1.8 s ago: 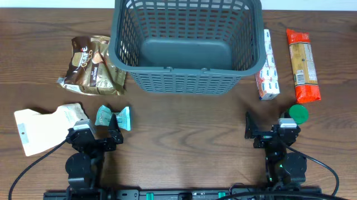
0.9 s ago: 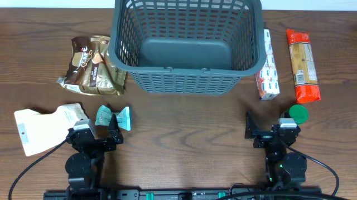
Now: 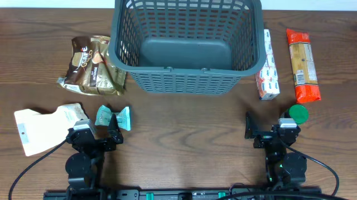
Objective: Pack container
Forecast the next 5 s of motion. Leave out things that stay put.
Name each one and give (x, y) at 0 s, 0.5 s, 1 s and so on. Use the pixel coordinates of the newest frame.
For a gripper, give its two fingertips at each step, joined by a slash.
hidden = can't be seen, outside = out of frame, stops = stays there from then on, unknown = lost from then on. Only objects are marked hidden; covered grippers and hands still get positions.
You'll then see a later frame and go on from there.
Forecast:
tissue multipack: (267, 65) (267, 65) (267, 65) (267, 65) (267, 65) (267, 65) (267, 65) (267, 65) (267, 65) (267, 65) (272, 59)
right gripper: (248, 113)/(287, 113) (248, 113)/(287, 113) (248, 113)/(287, 113) (269, 85)/(309, 86) (290, 57)/(332, 60) (311, 29)/(355, 33) (288, 40)/(329, 43) (268, 46)/(301, 48) (263, 51)/(288, 52) (261, 56)/(280, 56) (265, 52)/(281, 52)

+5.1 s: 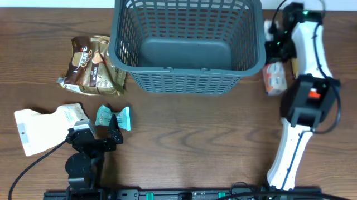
tissue multipack: (273, 58) (326, 39) (268, 24) (208, 22) (185, 42) (182, 60) (180, 66) stops
right gripper: (266, 51)/(282, 51) (322, 39)/(344, 37) (264, 29)/(281, 19) (207, 31)/(217, 16) (189, 49)/(194, 34) (199, 52)/(203, 32) (229, 47)/(238, 21) (264, 53)/(285, 40) (299, 59)/(332, 59) (294, 68)/(327, 68) (290, 70)/(323, 70)

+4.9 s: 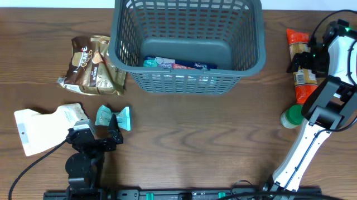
orange spaghetti packet: (303, 66) (303, 66) (304, 66) (322, 42) (339, 19) (295, 11) (212, 22) (192, 36) (191, 51) (190, 56) (190, 55)
right gripper: (289, 70)/(324, 70) (293, 69)/(320, 68) (295, 72)/(315, 69) (312, 49)/(333, 48) (329, 26)/(351, 26) (295, 23)/(312, 15) (223, 34)/(233, 19) (205, 47)/(212, 33) (199, 57)/(205, 45) (202, 48)/(208, 34) (255, 50)/(278, 52)

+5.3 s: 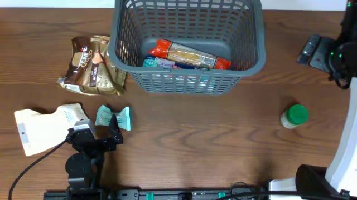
right gripper: (300, 59)/(337, 78) (294, 66)/(330, 90) (289, 79)/(322, 106) (285, 97)/(314, 124) (281, 101)/(308, 129) (278, 103)/(304, 132) (278, 103)/(304, 132) (280, 104)/(303, 130) (285, 105)/(300, 124) (283, 104)/(301, 126) (278, 106)/(300, 132)

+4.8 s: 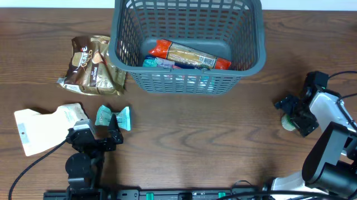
green-lidded jar: (293, 119) (292, 116) (291, 108) hidden (239, 22) hidden hidden hidden (205, 54) (203, 46) (203, 47)
right gripper: (276, 105)/(302, 134) (282, 107)/(297, 127) (283, 98)/(298, 118) (316, 40)/(325, 56) (247, 37)/(265, 23) (210, 42)/(228, 28) (195, 50)/(212, 45) (191, 55)/(213, 53) (189, 51)/(217, 52) (205, 28)/(237, 33) (319, 34)/(355, 47)

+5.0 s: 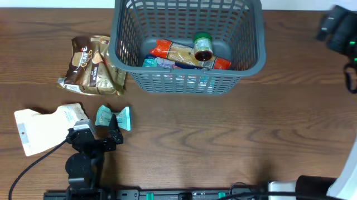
left gripper: (114, 115)/(73, 127) (114, 115)/(73, 127) (114, 115)/(73, 127) (117, 118)/(69, 131) (85, 71)/(22, 75) (69, 41)/(17, 45) (71, 31)/(27, 34) (95, 44)/(54, 43) (107, 46)/(66, 45) (109, 51)/(70, 50) (107, 57)/(75, 56)

